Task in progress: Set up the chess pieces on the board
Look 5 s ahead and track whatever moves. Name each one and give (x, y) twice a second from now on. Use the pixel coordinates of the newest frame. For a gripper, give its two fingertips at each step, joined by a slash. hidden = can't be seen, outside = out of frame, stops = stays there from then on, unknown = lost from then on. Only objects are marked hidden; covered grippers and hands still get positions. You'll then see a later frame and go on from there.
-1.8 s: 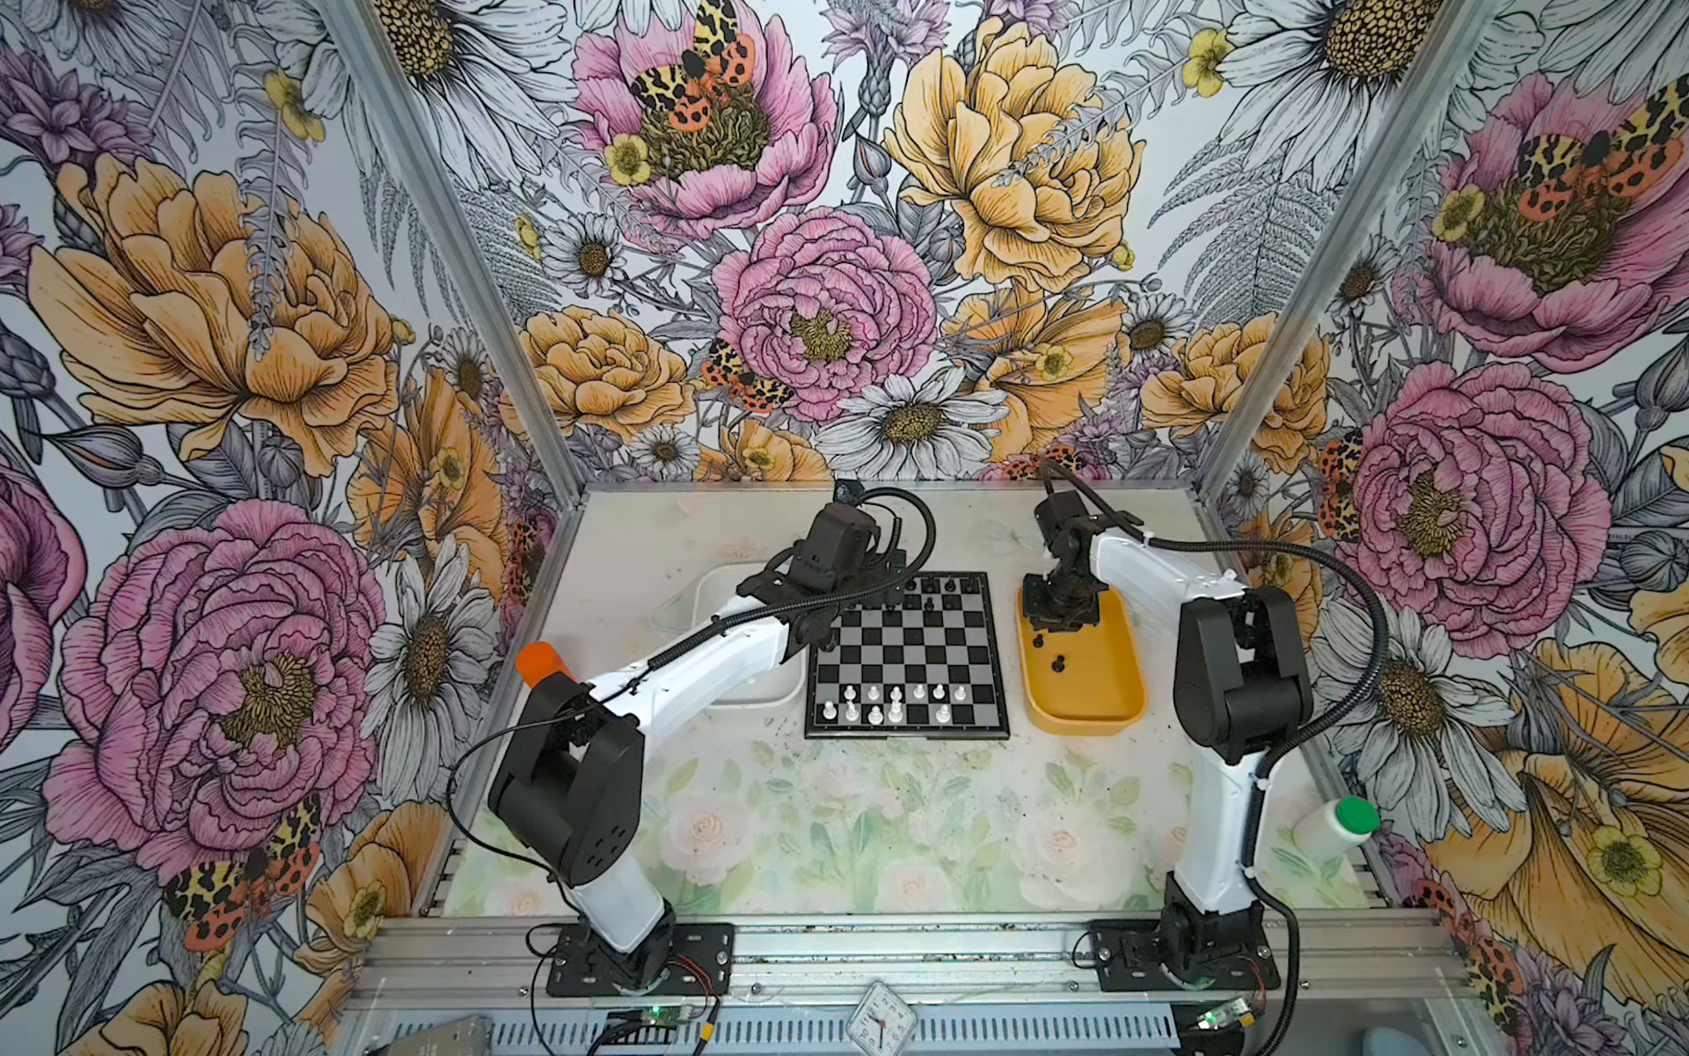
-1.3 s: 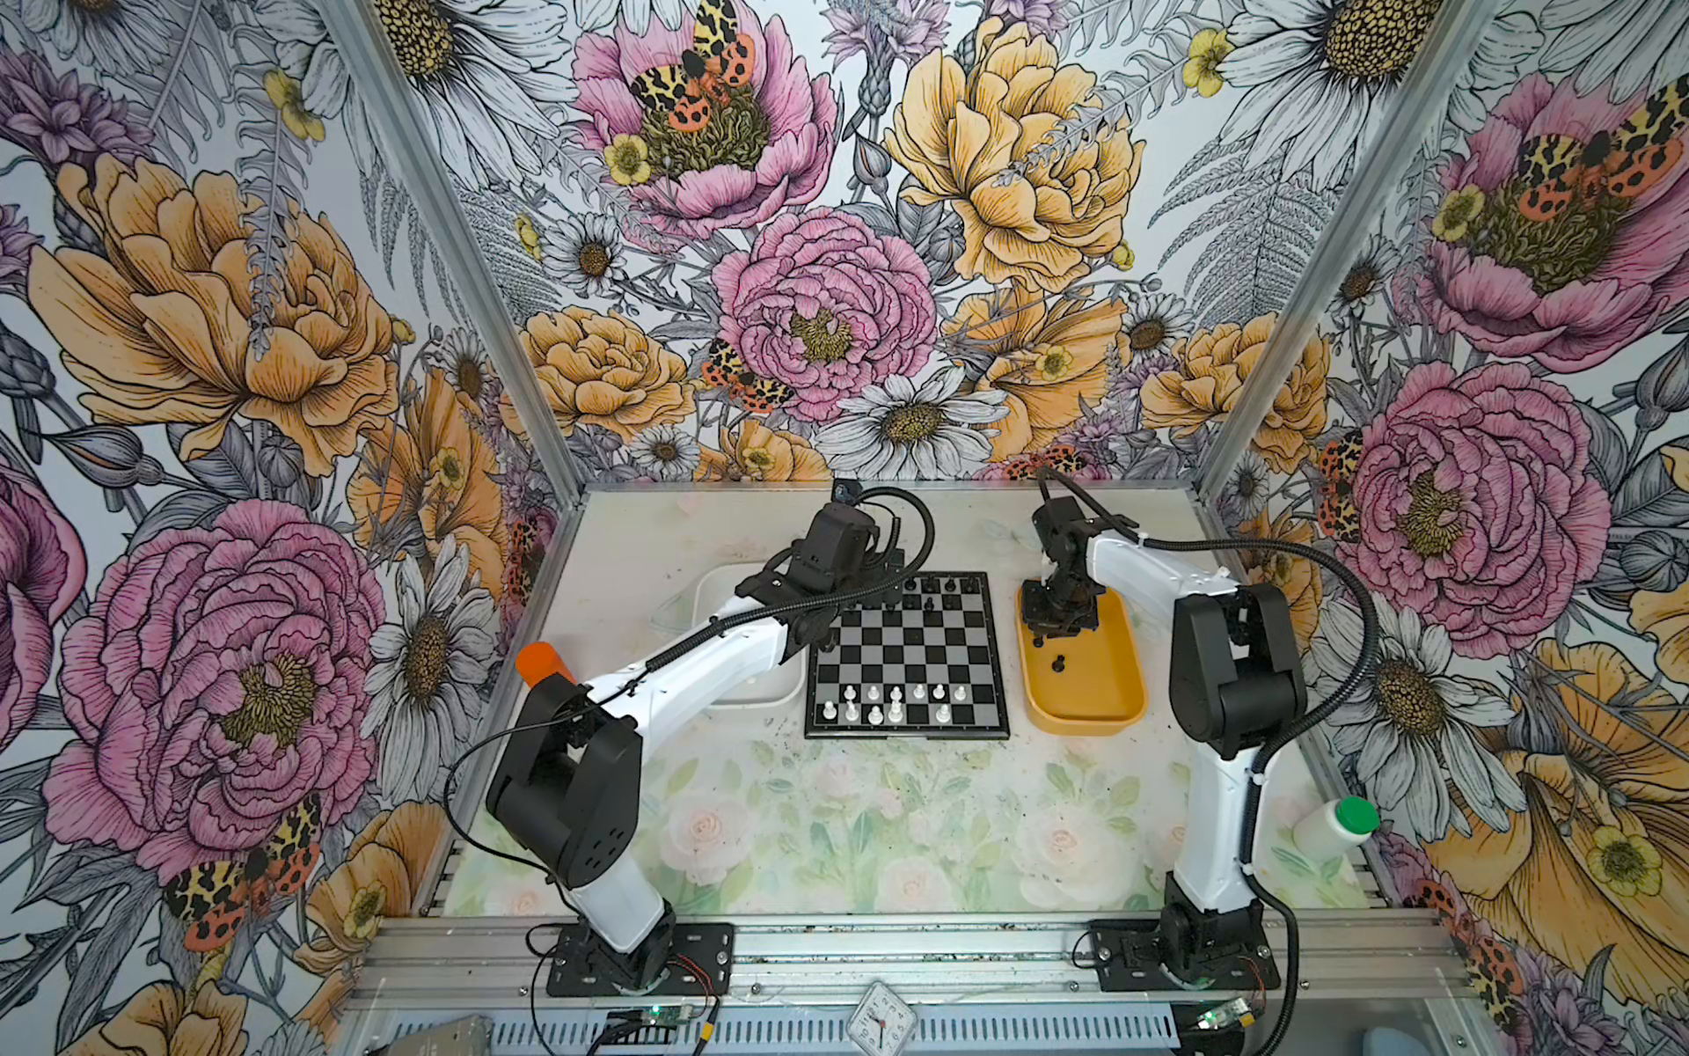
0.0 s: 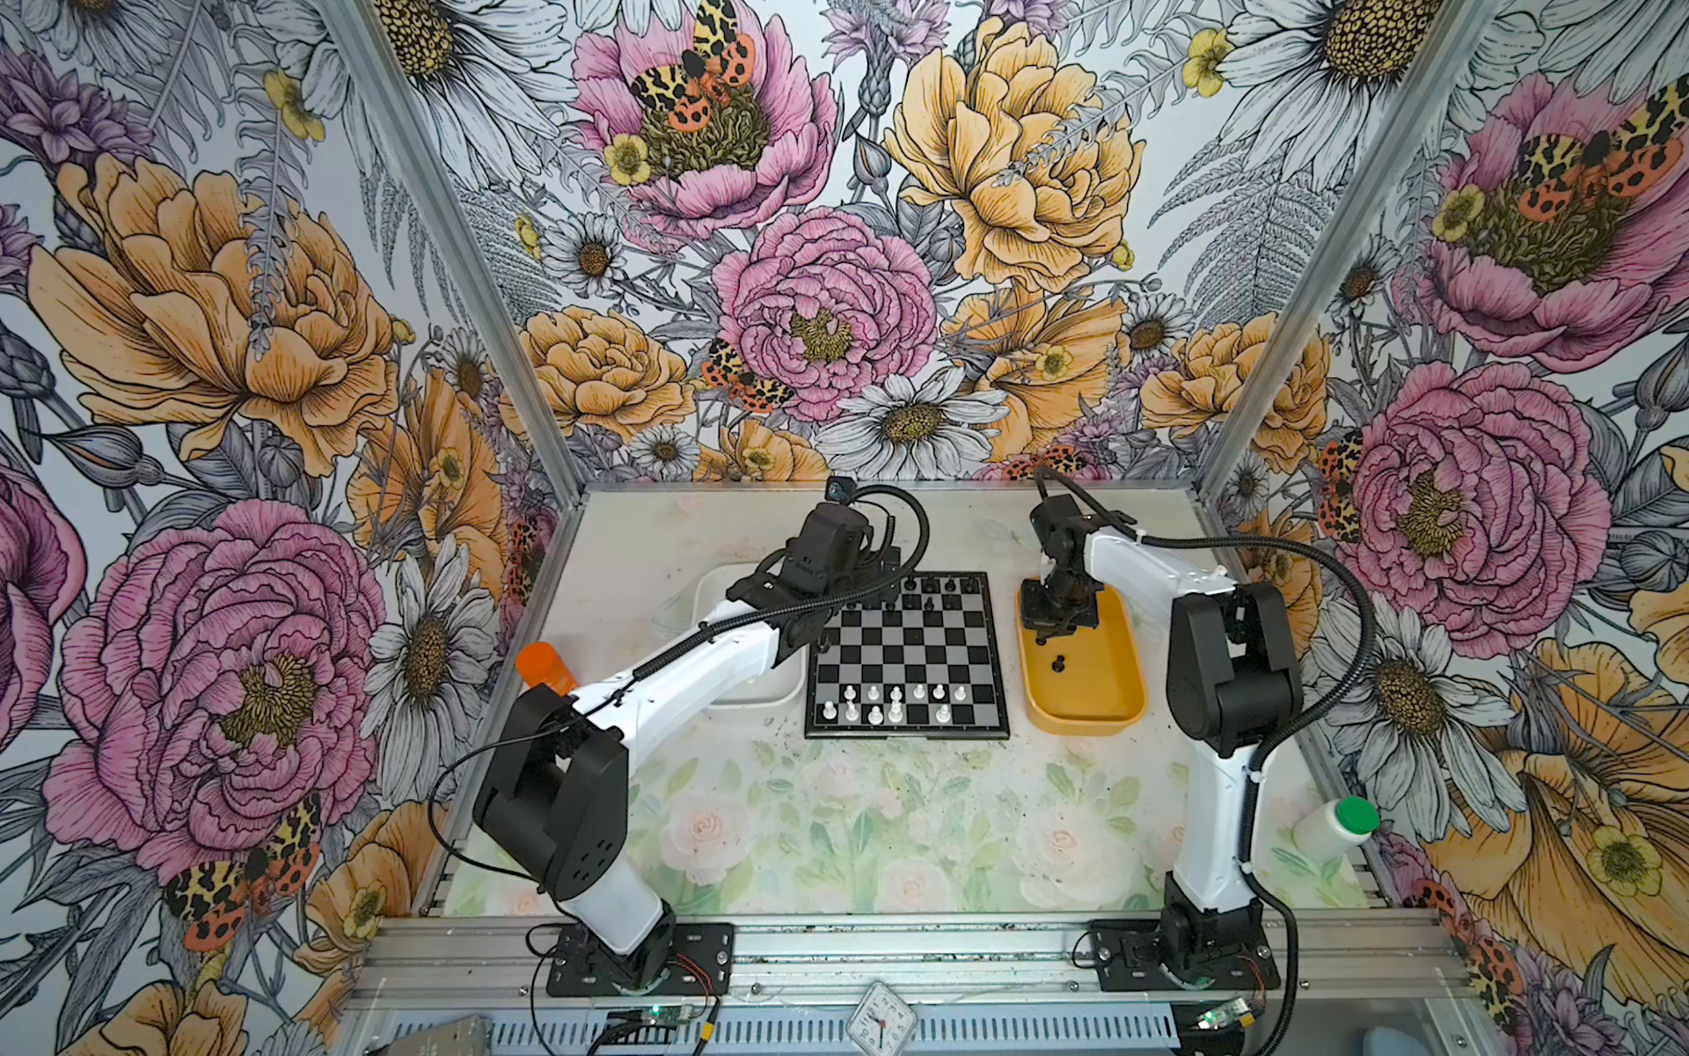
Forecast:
black pawn: (1040, 639) (1029, 581) hidden (974, 594) (971, 597) (971, 599) (971, 599) (971, 599) (971, 599) hidden hidden
left gripper: (866, 583)/(884, 594) (833, 589)/(854, 597) (812, 599)/(833, 607) (794, 594)/(815, 602) (789, 594)/(810, 602) (789, 594)/(810, 602) (785, 594)/(806, 602) (861, 588)/(880, 598) (971, 583)/(986, 594) (1002, 612)/(1016, 625) (1034, 642)/(1045, 656)
right gripper: (1035, 639)/(1042, 631) (1021, 580)/(1029, 575) (978, 577)/(986, 571) (968, 594)/(976, 589) (966, 597)/(974, 591) (966, 596)/(974, 591) (962, 593)/(974, 585) (1024, 587)/(1036, 575) (1116, 583)/(1124, 565) (1147, 616)/(1156, 597) (1179, 648)/(1189, 630)

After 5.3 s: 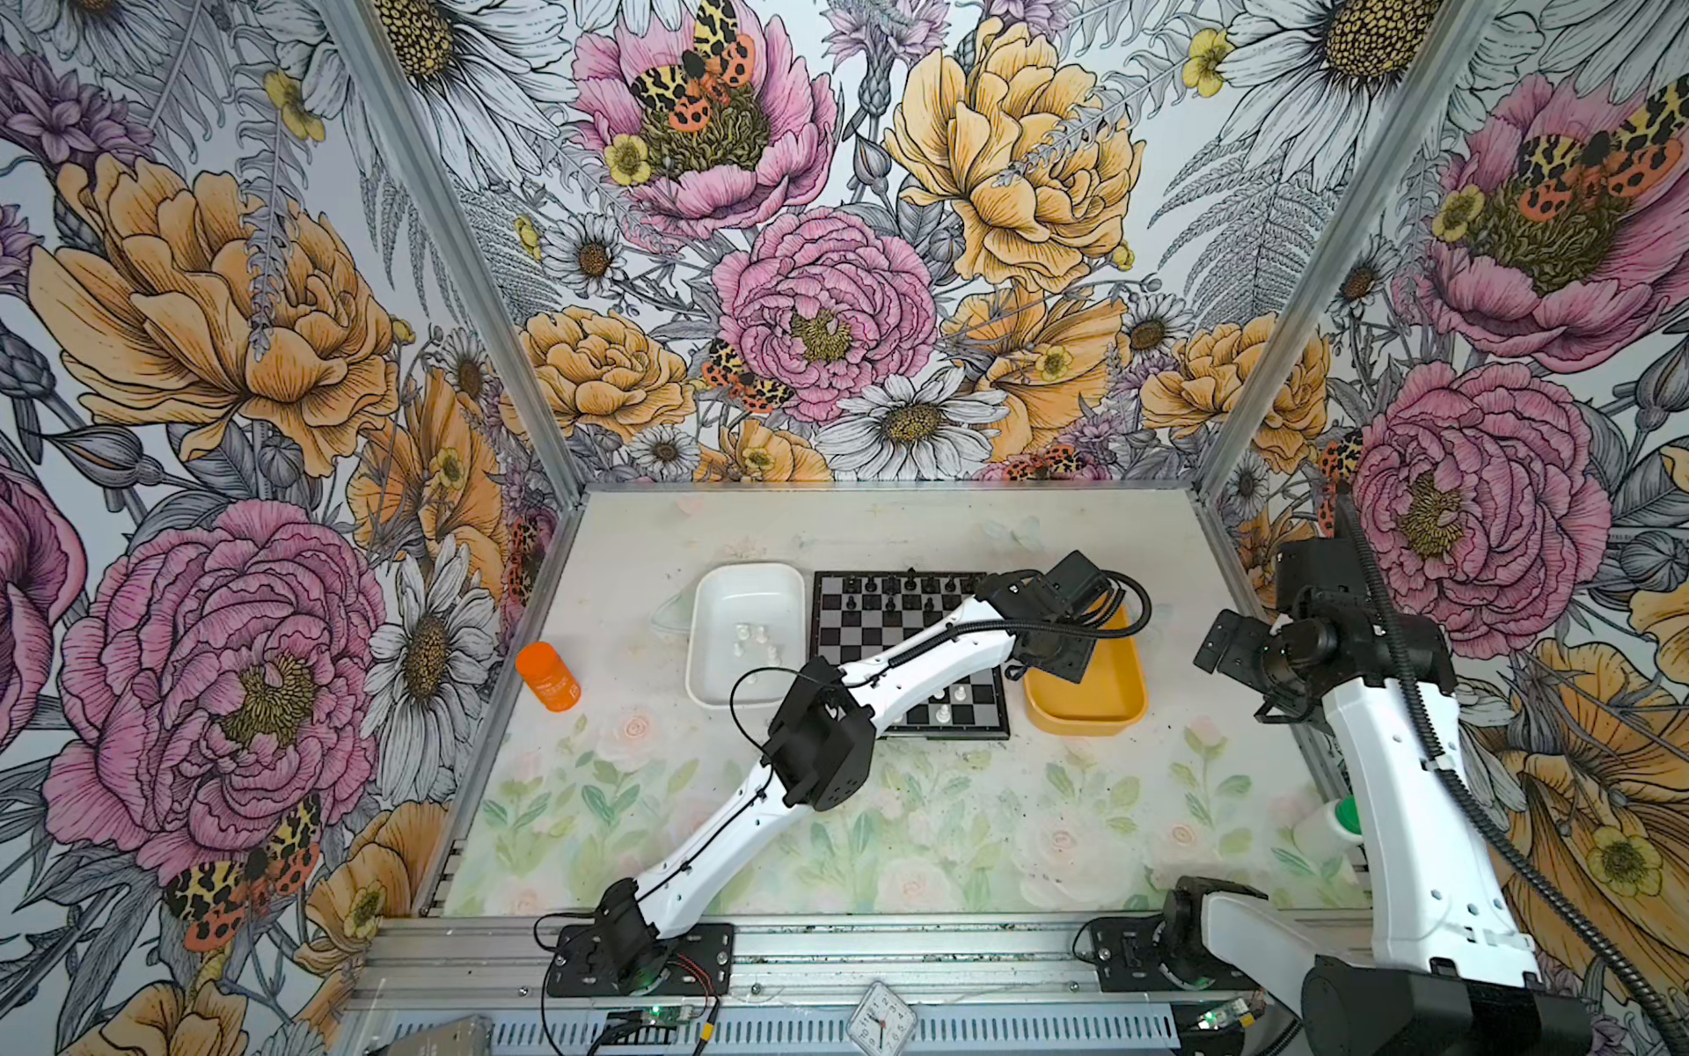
left gripper: (1050, 657)/(1061, 673) (1050, 656)/(1061, 672) (1050, 657)/(1061, 673) (1050, 657)/(1058, 671) (1050, 657)/(1058, 671) (1053, 660)/(1058, 668) (1053, 659)/(1058, 667) (1053, 658)/(1058, 666) (1056, 641)/(1062, 650) (1059, 621)/(1068, 635) (1052, 647)/(1063, 663)

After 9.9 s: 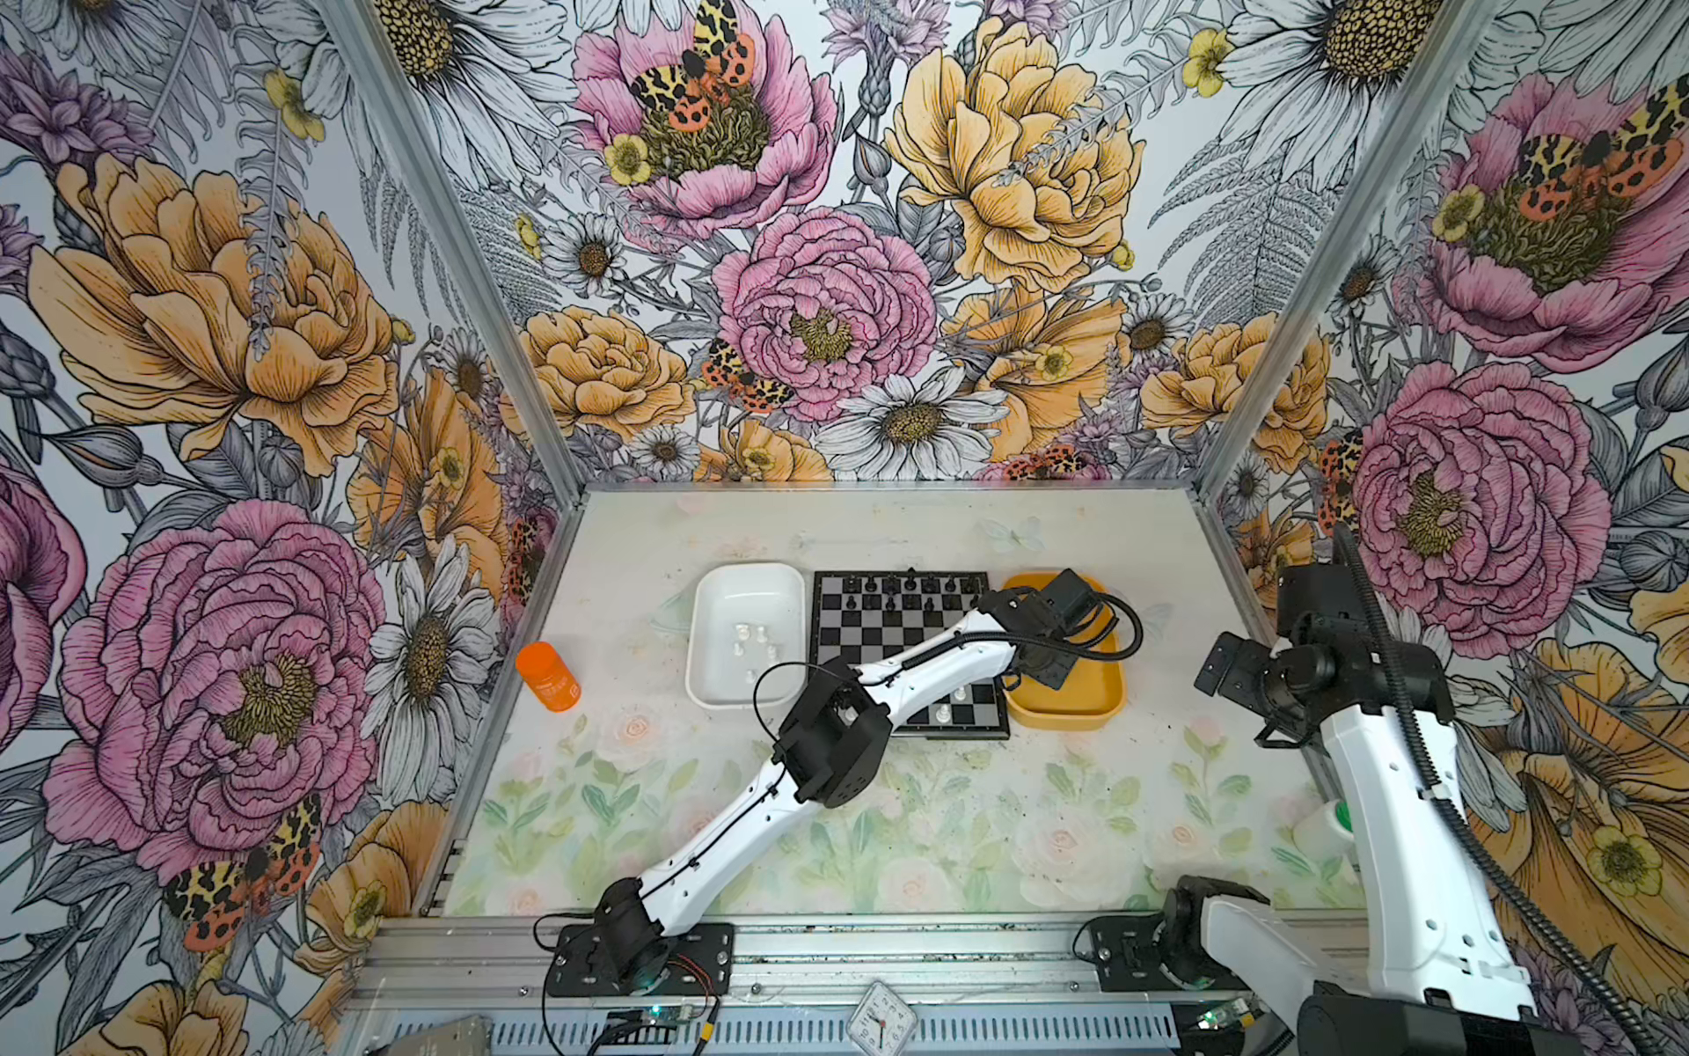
left gripper: (1037, 665)/(1048, 678) (1037, 663)/(1048, 676) (1037, 660)/(1048, 673) (1037, 660)/(1048, 673) (1037, 663)/(1048, 676) (1037, 663)/(1048, 676) (1037, 664)/(1048, 676) (1037, 666)/(1046, 676) (1037, 668)/(1042, 676) (1037, 666)/(1042, 674) (1039, 634)/(1044, 642)

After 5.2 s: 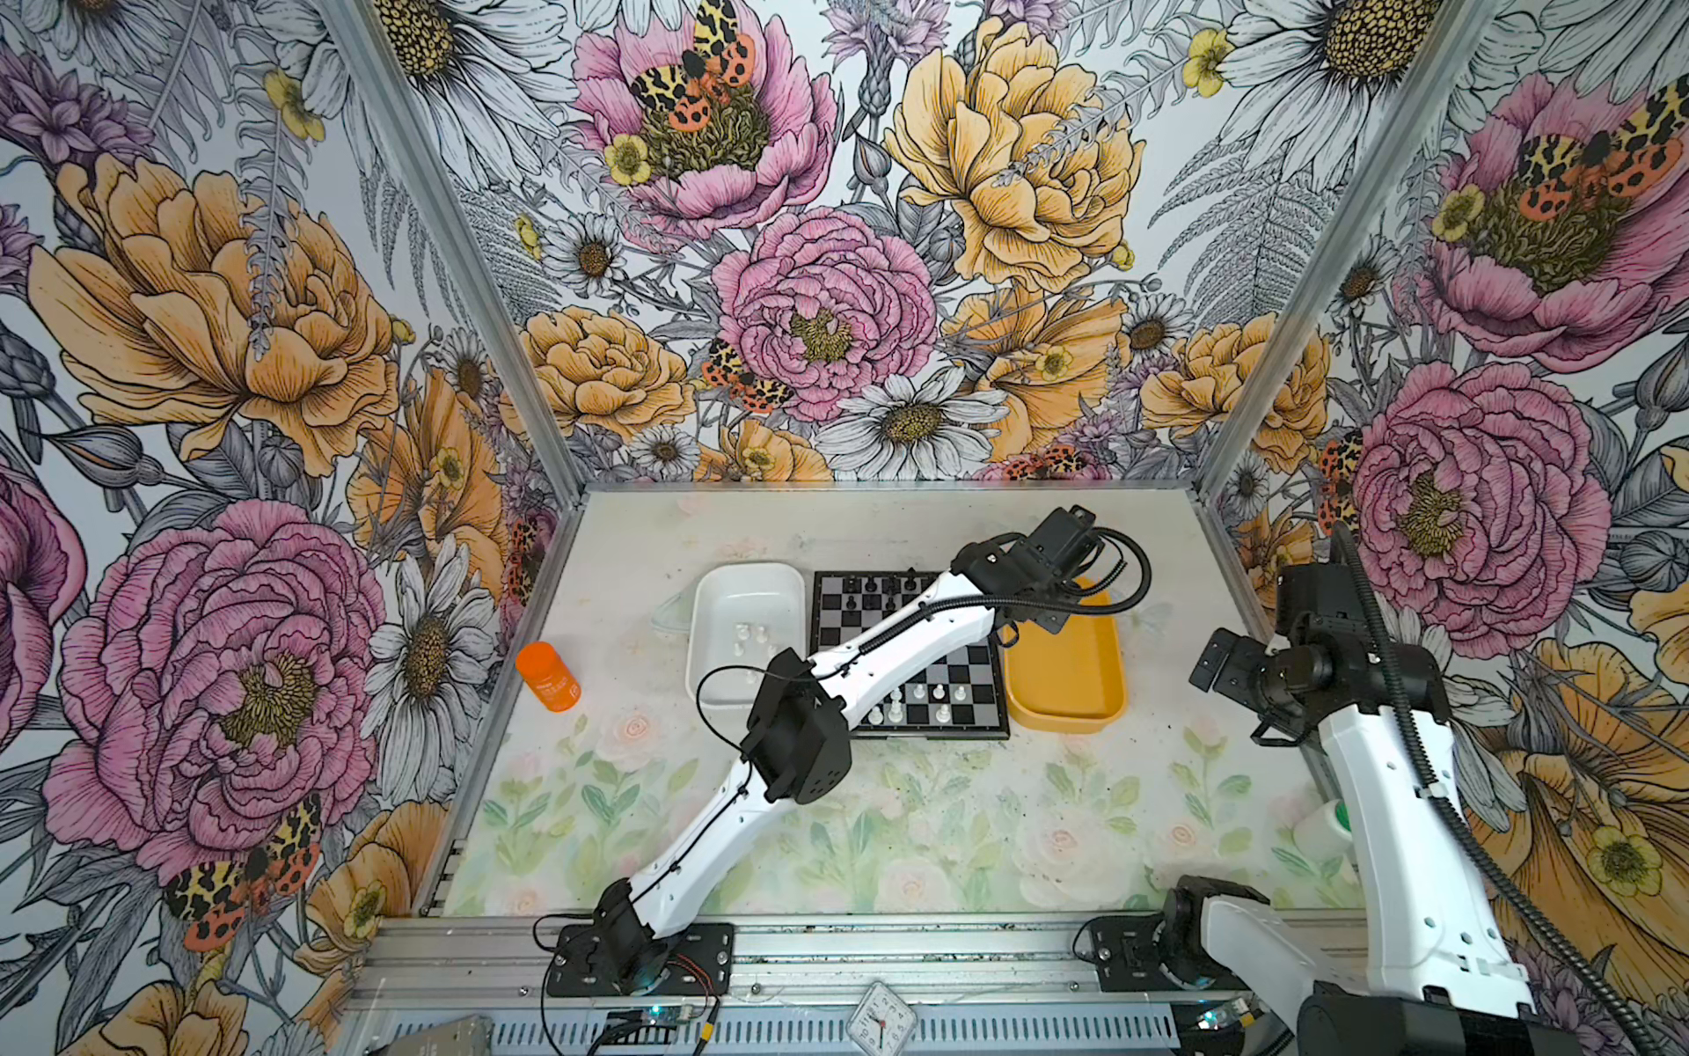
left gripper: (1040, 612)/(1045, 620) (942, 583)/(951, 587) (861, 568)/(871, 571) (826, 576)/(837, 579) (826, 584)/(837, 587) stops
right gripper: (1190, 681)/(1201, 663) (1132, 640)/(1140, 621) (1090, 609)/(1096, 590) (1080, 599)/(1085, 580) (1082, 597)/(1087, 578) (1086, 594)/(1091, 576) (1090, 595)/(1096, 577) (1099, 597)/(1104, 578) (1108, 598)/(1111, 579) stops

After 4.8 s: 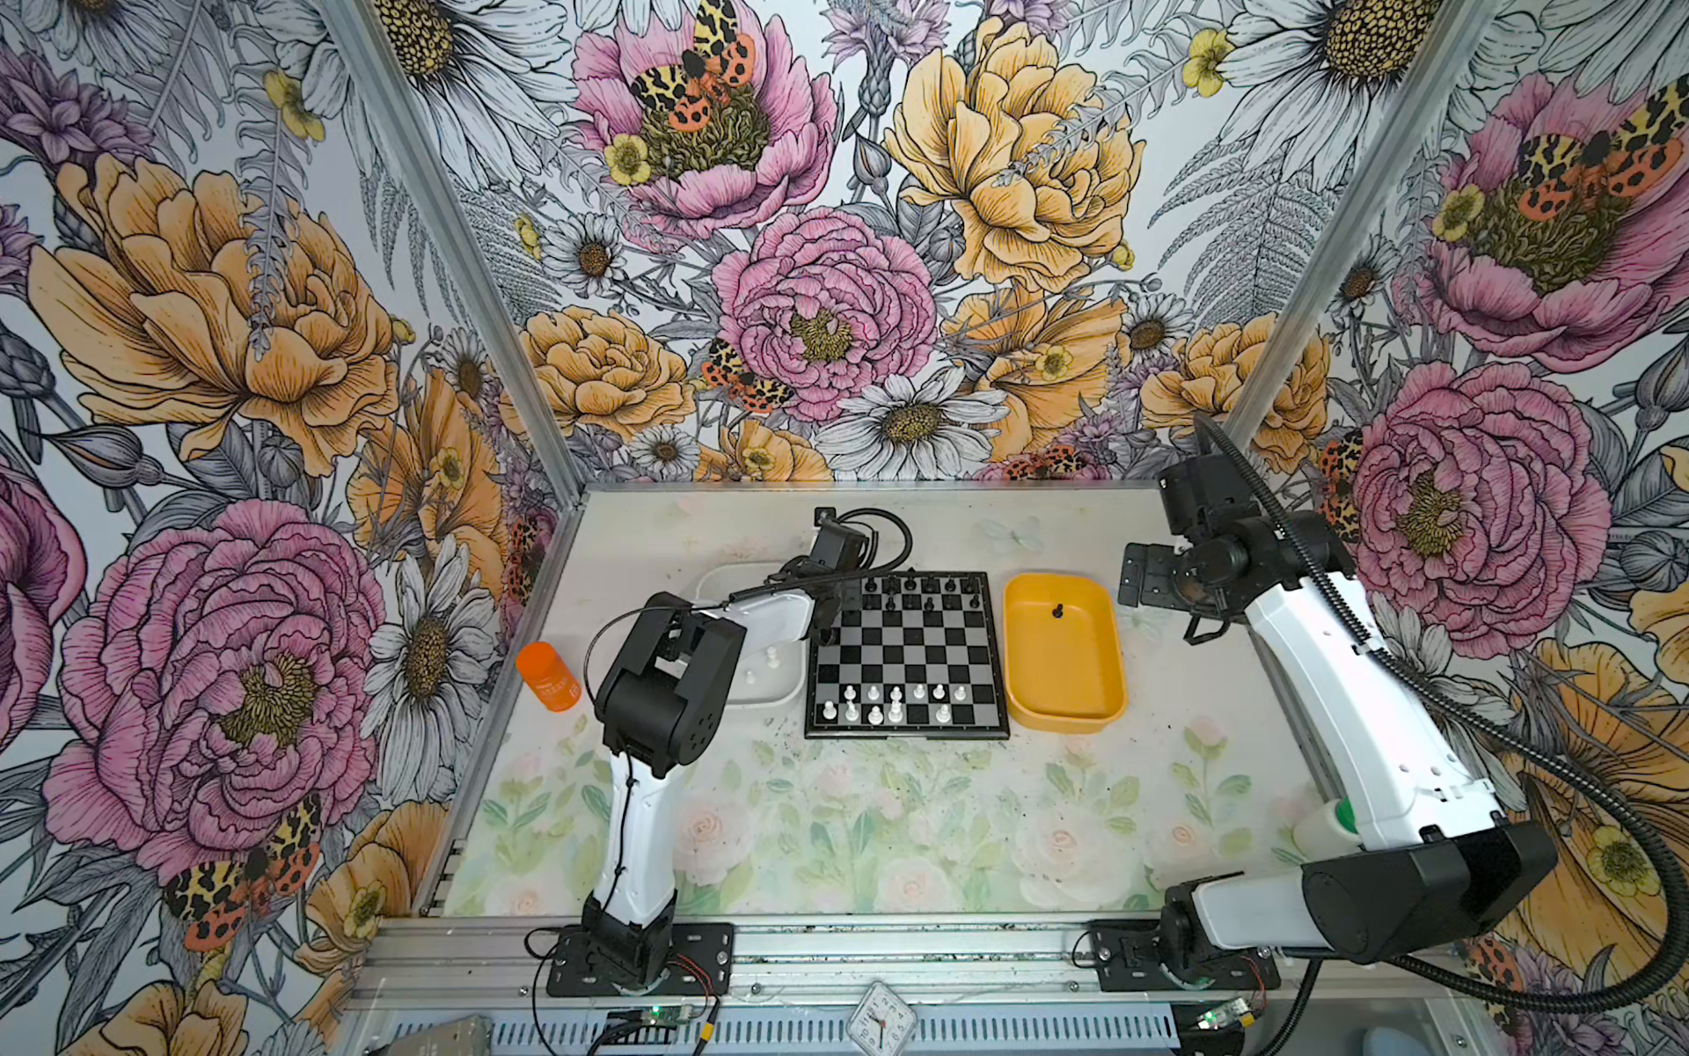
left gripper: (821, 597)/(839, 602) (822, 573)/(840, 578) (823, 549)/(842, 554) (978, 546)/(994, 555) (1031, 589)/(1047, 601) (1009, 574)/(1026, 585) (963, 546)/(982, 556) (897, 525)/(916, 534) (856, 512)/(874, 520) (844, 510)/(863, 518) (838, 512)/(856, 520)
right gripper: (1116, 602)/(1122, 583) (1120, 602)/(1125, 583) (1123, 602)/(1129, 583) (1145, 608)/(1151, 590) (1167, 631)/(1175, 612) (1149, 636)/(1157, 619) (1117, 628)/(1125, 613) (1080, 609)/(1088, 595) (1053, 602)/(1063, 589) stops

